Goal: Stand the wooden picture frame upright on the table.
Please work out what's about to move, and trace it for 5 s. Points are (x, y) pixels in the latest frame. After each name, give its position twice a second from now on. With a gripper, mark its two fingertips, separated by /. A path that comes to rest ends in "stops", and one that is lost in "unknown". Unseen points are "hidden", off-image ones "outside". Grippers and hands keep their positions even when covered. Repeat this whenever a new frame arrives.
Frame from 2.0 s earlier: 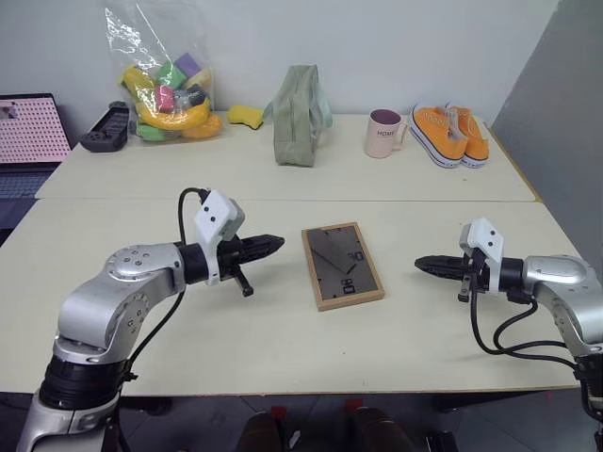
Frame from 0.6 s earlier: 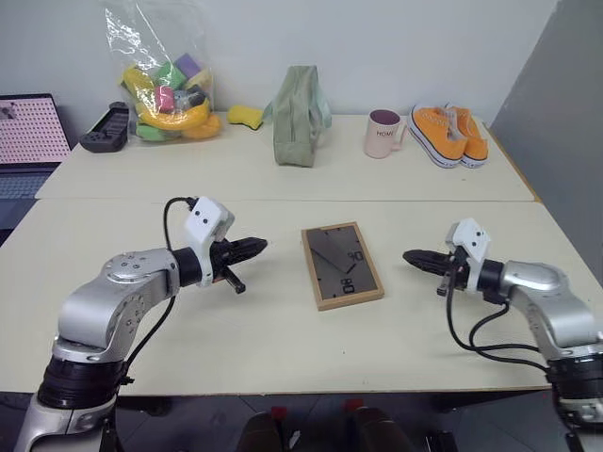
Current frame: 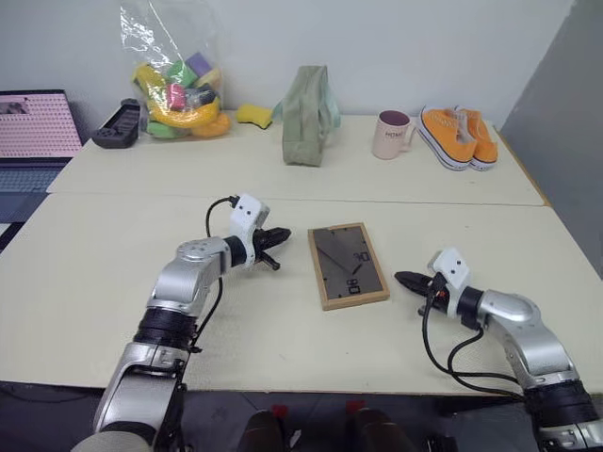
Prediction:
wooden picture frame: (348, 266) (348, 266) (344, 266) (345, 266) (345, 266) (343, 266) (340, 266) (336, 267) (317, 260) (313, 258) (311, 257)
left gripper: (291, 233)/(289, 231) (301, 237)/(300, 235) (310, 235)/(308, 234) (285, 276)/(283, 278) (299, 275)/(297, 277) (307, 274)/(300, 281) (313, 274)/(299, 288) (314, 273)/(300, 289) (313, 274)/(298, 289) (312, 272)/(298, 288) (307, 270)/(298, 283)
right gripper: (395, 276)/(397, 274) (385, 282)/(387, 280) (380, 282)/(382, 281) (403, 280)/(405, 277) (393, 283)/(395, 280) (385, 283)/(387, 281) (374, 283)/(376, 281) (368, 284)/(370, 282) (342, 279)/(344, 277) (348, 280)/(350, 278) (357, 280)/(359, 278)

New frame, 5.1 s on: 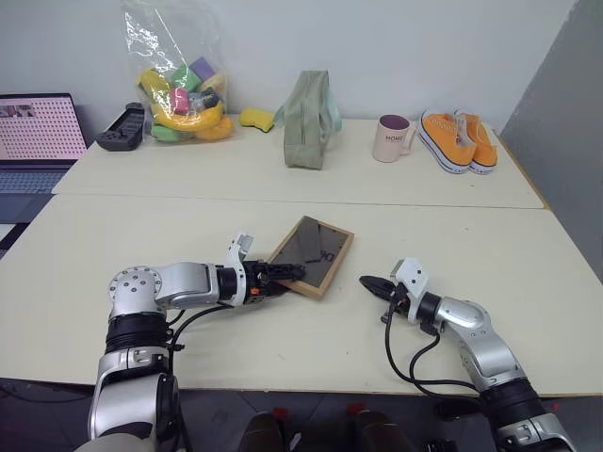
wooden picture frame: (311, 257) (308, 242) (303, 222) (300, 204) (305, 201) (309, 200) (311, 197) (314, 194) (316, 191) (323, 193) (320, 195)
left gripper: (305, 270)/(299, 282) (301, 260)/(297, 268) (294, 243)/(291, 249) (288, 231)/(285, 238) (291, 234)/(287, 240) (296, 233)/(292, 239) (299, 229)/(295, 235) (302, 225)/(298, 231) (303, 223)/(299, 228) (310, 224)/(306, 229) (309, 226)/(305, 231)
right gripper: (359, 280)/(361, 278) (368, 281)/(370, 279) (381, 282)/(383, 280) (392, 232)/(394, 228) (363, 202)/(372, 192) (347, 206)/(360, 192) (355, 210)/(368, 196) (363, 214)/(375, 199) (388, 231)/(395, 216) (383, 236)/(387, 218) (379, 222)/(387, 195)

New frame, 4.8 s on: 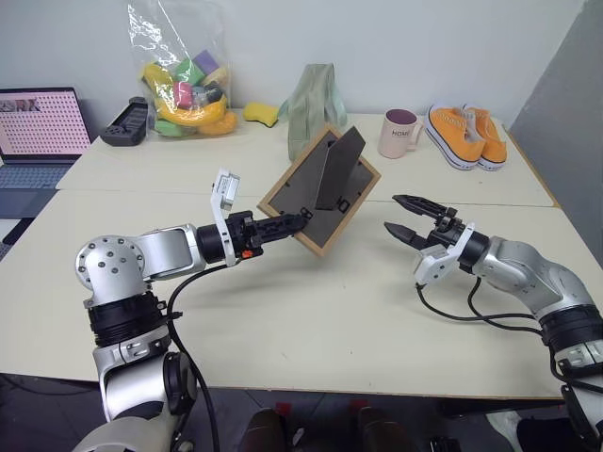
wooden picture frame: (319, 189) (321, 205) (325, 209) (329, 207) (332, 205) (330, 207) (332, 203) (321, 199) (307, 196) (306, 222) (317, 225)
left gripper: (307, 220)/(303, 226) (312, 234)/(308, 239) (318, 237)/(313, 242) (321, 232)/(316, 239) (322, 229)/(317, 237) (319, 229)/(311, 240) (309, 229)/(302, 237) (285, 238)/(266, 234) (257, 249)/(222, 231) (250, 260)/(216, 242) (244, 258)/(210, 240)
right gripper: (383, 223)/(392, 197) (371, 220)/(379, 192) (364, 219)/(367, 190) (363, 213)/(361, 190) (361, 208)/(358, 190) (357, 208)/(356, 195) (359, 204)/(358, 192) (340, 215)/(342, 207) (315, 230)/(320, 226) (312, 252)/(318, 248) (321, 255)/(326, 249)

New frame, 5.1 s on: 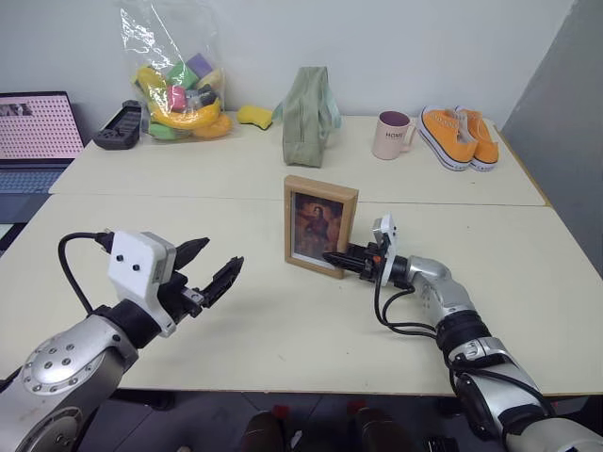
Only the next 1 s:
left gripper: (243, 257)/(209, 239) (250, 250)/(216, 232) (254, 252)/(221, 234)
right gripper: (322, 255)/(328, 250) (326, 261)/(341, 247) (355, 267)/(367, 244)

